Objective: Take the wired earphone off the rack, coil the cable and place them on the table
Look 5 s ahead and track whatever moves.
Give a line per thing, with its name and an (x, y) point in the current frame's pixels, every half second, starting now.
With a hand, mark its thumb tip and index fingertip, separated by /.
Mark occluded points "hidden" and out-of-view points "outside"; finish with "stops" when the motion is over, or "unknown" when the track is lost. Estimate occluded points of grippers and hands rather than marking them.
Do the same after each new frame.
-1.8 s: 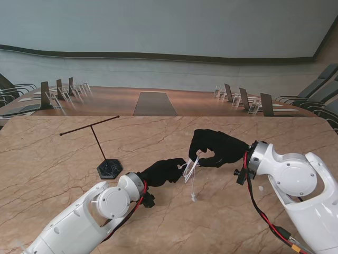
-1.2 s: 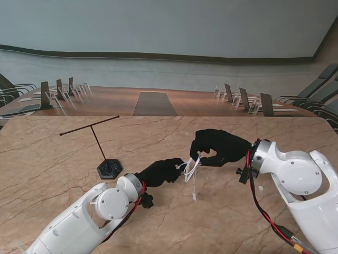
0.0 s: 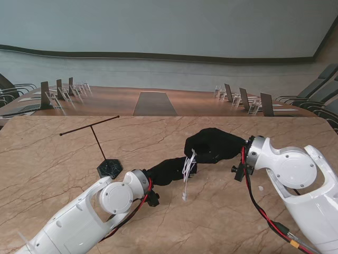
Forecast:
white wired earphones: (188, 169) (184, 173) (184, 177) (183, 179) (182, 180) (181, 178) (179, 182) (181, 182) (187, 184) (190, 184) (187, 177)
left hand: (192, 175)/(195, 167) (196, 171)/(196, 161) (185, 167)/(189, 157) (183, 167)/(187, 156) (185, 166)/(190, 156) (183, 166)/(186, 156) (181, 167)/(185, 157) (181, 165)/(185, 156) (179, 162)/(181, 156) (179, 164)/(181, 158) (185, 174)/(188, 166)
right hand: (194, 159)/(189, 156) (191, 162)/(185, 159) (190, 167)/(186, 163) (189, 169)/(184, 166) (189, 171)/(184, 167) (188, 169)/(183, 166) (186, 173)/(180, 169) (189, 173)/(184, 170) (195, 175)/(189, 172) (195, 175)/(190, 173) (193, 169)/(187, 166)

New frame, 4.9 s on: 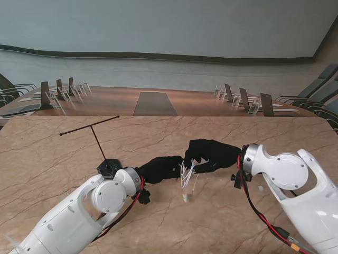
white wired earphones: (187, 177) (182, 175) (183, 175) (180, 174) (181, 173) (182, 173) (183, 172) (184, 173) (185, 174) (184, 173) (181, 170)
left hand: (185, 174)/(187, 165) (188, 178)/(190, 169) (191, 179)/(190, 170) (191, 179)/(190, 170) (189, 174)/(189, 165) (186, 168)/(188, 160) (183, 163)/(187, 156) (183, 163)/(187, 157) (183, 164)/(187, 158) (183, 164)/(187, 159) (186, 165)/(189, 158)
right hand: (194, 169)/(187, 167) (189, 166)/(182, 163) (188, 166)/(180, 165) (186, 165)/(180, 164) (188, 167)/(182, 164) (190, 168)/(184, 165) (192, 169)/(186, 166) (192, 168)/(187, 165) (193, 167)/(187, 164) (192, 166)/(187, 162) (189, 162)/(184, 158)

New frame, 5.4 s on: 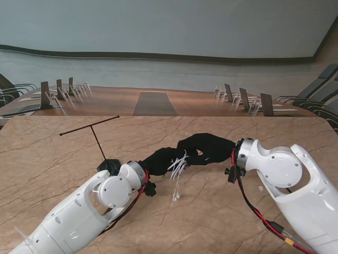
white wired earphones: (178, 169) (177, 170) (177, 171) (176, 173) (178, 173) (181, 174) (183, 174) (185, 175) (186, 177) stops
left hand: (187, 166)/(186, 158) (184, 167)/(184, 157) (182, 167)/(183, 157) (181, 165)/(182, 156) (179, 164)/(182, 155) (177, 164)/(179, 156) (176, 161)/(176, 156) (176, 158)/(175, 154) (177, 155)/(176, 151) (177, 153)/(176, 149) (177, 153)/(176, 148)
right hand: (186, 161)/(180, 157) (184, 162)/(178, 158) (183, 163)/(177, 159) (184, 165)/(178, 161) (186, 166)/(180, 162) (189, 166)/(183, 163) (192, 169)/(187, 167) (194, 174)/(189, 171) (196, 178)/(191, 176) (198, 179)/(193, 177) (198, 179)/(194, 176)

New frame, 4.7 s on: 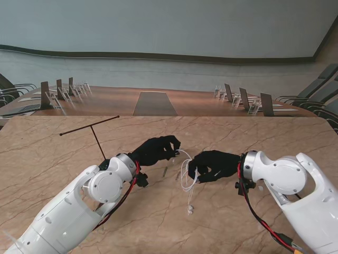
white wired earphones: (188, 177) (188, 177) (188, 178) (189, 178) (189, 177) (189, 175) (190, 173) (190, 170) stops
left hand: (177, 153)/(176, 149) (177, 152)/(175, 148) (180, 153)/(178, 149) (184, 153)/(182, 149) (187, 154)/(184, 150) (188, 154)/(185, 150) (187, 155)/(185, 151) (186, 157)/(184, 151) (187, 158)/(185, 152) (188, 161)/(187, 153) (188, 162)/(188, 155)
right hand: (198, 179)/(193, 177) (199, 178)/(194, 176) (198, 178)/(193, 175) (197, 177)/(192, 175) (196, 175)/(191, 172) (196, 172)/(190, 169) (196, 170)/(191, 167) (195, 169)/(190, 165) (194, 167)/(189, 164) (194, 164)/(189, 161) (195, 163)/(190, 160)

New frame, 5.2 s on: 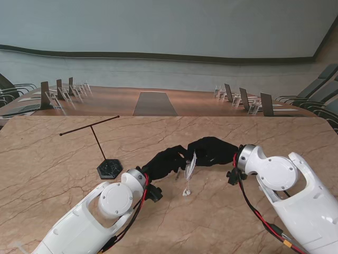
white wired earphones: (190, 169) (192, 172) (195, 170) (199, 165) (203, 160) (207, 151) (203, 151) (196, 154) (192, 156) stops
left hand: (189, 162)/(189, 156) (185, 156)/(185, 153) (181, 154)/(180, 151) (179, 159)/(178, 155) (185, 166)/(185, 162) (195, 174)/(196, 170) (205, 180)/(208, 173) (206, 178)/(207, 169) (205, 173)/(202, 166) (204, 171)/(199, 165) (202, 170)/(199, 164)
right hand: (195, 162)/(190, 159) (198, 165)/(192, 161) (201, 164)/(196, 160) (205, 159)/(200, 154) (210, 153)/(206, 148) (212, 146)/(209, 140) (207, 147)/(204, 141) (200, 152)/(196, 145) (195, 157)/(191, 150) (194, 159)/(191, 153) (196, 160)/(193, 153)

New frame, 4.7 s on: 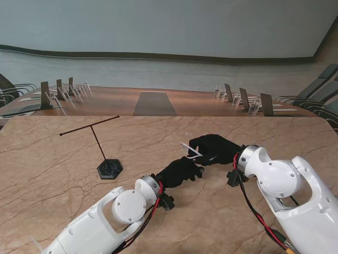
white wired earphones: (192, 154) (193, 155) (193, 156) (192, 156) (194, 153) (203, 149) (205, 157) (201, 181) (199, 194) (199, 196) (199, 193)
left hand: (203, 169)/(198, 164) (202, 171)/(199, 164) (200, 173)/(200, 165) (199, 176)/(201, 170) (199, 181)/(200, 172) (193, 181)/(194, 173) (183, 178)/(183, 171) (177, 177)/(176, 170) (176, 178)/(174, 172) (175, 177)/(173, 172) (173, 176)/(172, 171)
right hand: (194, 160)/(191, 153) (196, 159)/(193, 153) (197, 158)/(194, 152) (196, 157)/(193, 150) (200, 151)/(197, 145) (207, 145)/(204, 139) (208, 152)/(205, 145) (205, 178)/(202, 172) (203, 191)/(200, 185) (202, 192)/(199, 185) (202, 188)/(196, 177)

